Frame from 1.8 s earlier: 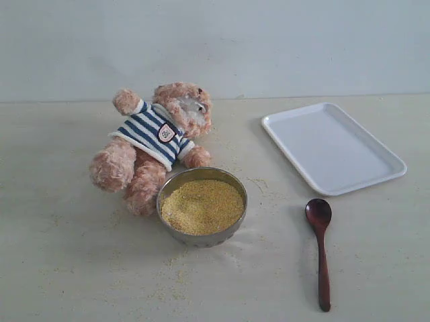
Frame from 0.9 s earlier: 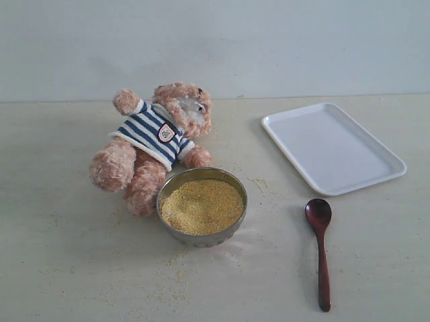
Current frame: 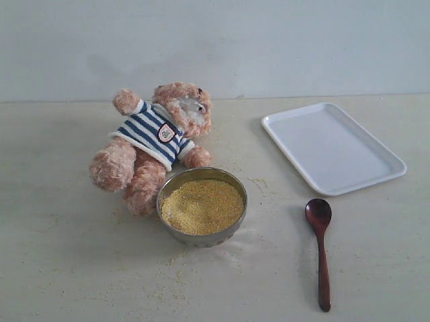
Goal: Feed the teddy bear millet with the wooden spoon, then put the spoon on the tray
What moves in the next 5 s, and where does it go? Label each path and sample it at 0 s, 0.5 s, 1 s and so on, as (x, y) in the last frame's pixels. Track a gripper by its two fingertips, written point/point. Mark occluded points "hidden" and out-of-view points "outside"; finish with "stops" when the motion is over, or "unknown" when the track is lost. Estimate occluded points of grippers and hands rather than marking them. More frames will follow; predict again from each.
teddy bear in striped sweater: (152, 146) (152, 146) (152, 146) (152, 146) (130, 144) (95, 140) (67, 147) (71, 196) (72, 214) (71, 211) (70, 209)
robot's left gripper: (27, 141)/(30, 140) (81, 129)/(118, 117) (121, 116)/(147, 107) (153, 122)/(187, 119) (160, 145)/(193, 143) (157, 140)/(168, 138) (94, 151)/(100, 145) (87, 208)/(93, 202) (77, 226)/(86, 222) (74, 224)/(83, 220) (74, 224)/(83, 220)

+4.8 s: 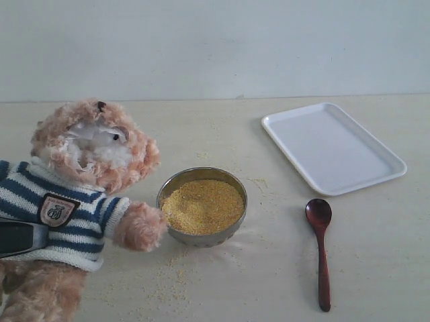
robot's right gripper: outside outside (416, 220)/(418, 220) (292, 276)/(334, 264) (280, 256)/(319, 241) (305, 252)/(347, 240) (315, 270)/(364, 257) (294, 297)/(339, 282) (304, 289)/(350, 283) (289, 283)/(335, 282) (308, 290)/(320, 290)

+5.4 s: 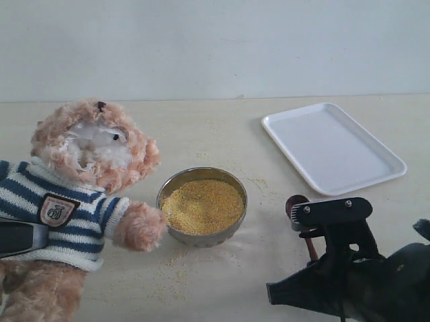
dark red wooden spoon: (310, 247) (320, 160) (289, 108) (276, 121) (282, 146) (265, 174) (290, 166) (277, 162) hidden hidden hidden
robot's right gripper: (306, 282)/(320, 280) (333, 192)/(344, 181) (292, 137)/(303, 126) (279, 158)/(291, 149) (296, 168)/(306, 158) (268, 211)/(279, 205) (320, 197)/(330, 186) (314, 187)/(317, 172) (299, 189)/(298, 174) (280, 186)/(278, 172) (276, 194)/(273, 180)

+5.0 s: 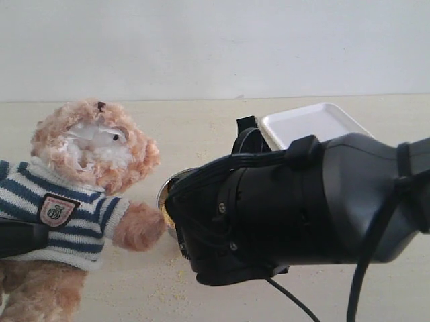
dark red wooden spoon: hidden hidden hidden (236, 215) (235, 211) (234, 207) (250, 213) (235, 204) (191, 180) (157, 154) (139, 158)
robot's right gripper: (276, 194)/(273, 180) (270, 226)/(268, 211) (257, 236)/(258, 221) (257, 231)/(263, 218) (256, 231)/(265, 220) (255, 243)/(266, 235) (272, 247)/(282, 238) (284, 240)/(293, 227) (229, 214)/(238, 197) (185, 171)/(196, 156) (171, 183)/(179, 167)

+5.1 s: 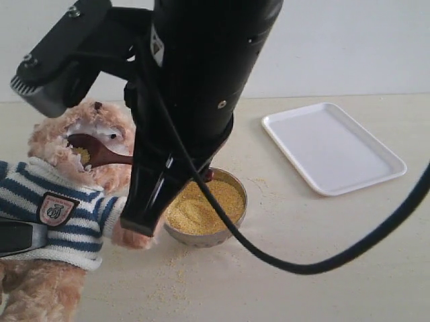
dark red wooden spoon: (136, 160) hidden hidden hidden hidden (232, 132) hidden hidden hidden hidden (232, 218)
robot's right gripper: (169, 184)/(176, 167) (176, 150)/(179, 132) (158, 149)/(157, 130) (186, 152)/(184, 134) (194, 154)/(192, 136) (235, 129)/(242, 110) (301, 171)/(306, 156) (277, 174)/(276, 159) (292, 186)/(289, 172) (292, 200)/(288, 187) (259, 238)/(259, 223)

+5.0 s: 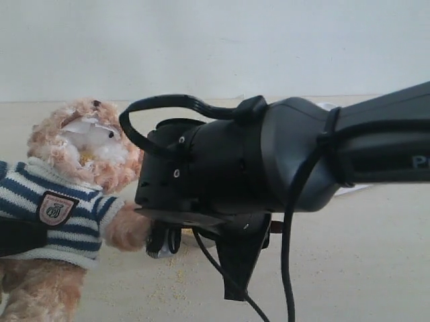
dark red wooden spoon: (232, 218) (232, 213) (237, 203) (232, 199) (241, 205) (245, 199) (247, 207) (215, 195) (167, 164) (150, 159) (160, 144)
robot's right gripper: (259, 238)/(259, 223) (255, 233)/(259, 220) (262, 225)/(269, 213) (255, 221)/(263, 212) (278, 235)/(286, 226) (272, 229)/(280, 221) (283, 230)/(290, 220) (256, 240)/(263, 226) (215, 193)/(224, 180) (178, 202)/(186, 188) (196, 168)/(201, 153)

